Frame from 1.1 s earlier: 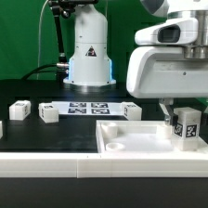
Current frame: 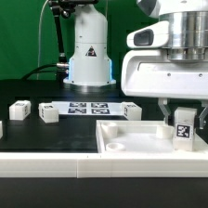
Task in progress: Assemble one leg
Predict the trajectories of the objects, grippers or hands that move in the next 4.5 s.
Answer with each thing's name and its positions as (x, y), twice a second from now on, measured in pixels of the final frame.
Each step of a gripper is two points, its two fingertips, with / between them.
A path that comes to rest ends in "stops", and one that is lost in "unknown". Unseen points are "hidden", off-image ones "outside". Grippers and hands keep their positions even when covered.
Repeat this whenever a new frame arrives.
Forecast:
white tagged table leg: (185, 129) (185, 129) (186, 129) (186, 129) (186, 129) (186, 129) (186, 129) (181, 129) (177, 129) (174, 128)
white square tabletop: (150, 138) (150, 138) (150, 138) (150, 138) (150, 138) (150, 138) (150, 138) (144, 138) (141, 137) (138, 136)
gripper: (175, 125)/(194, 126) (176, 124)/(190, 127) (177, 122)/(189, 127) (170, 121)/(203, 129) (169, 123)/outside (169, 124)/outside (165, 124)/(202, 123) (173, 125)/(190, 124) (173, 124)/(192, 125) (166, 123)/(184, 126)

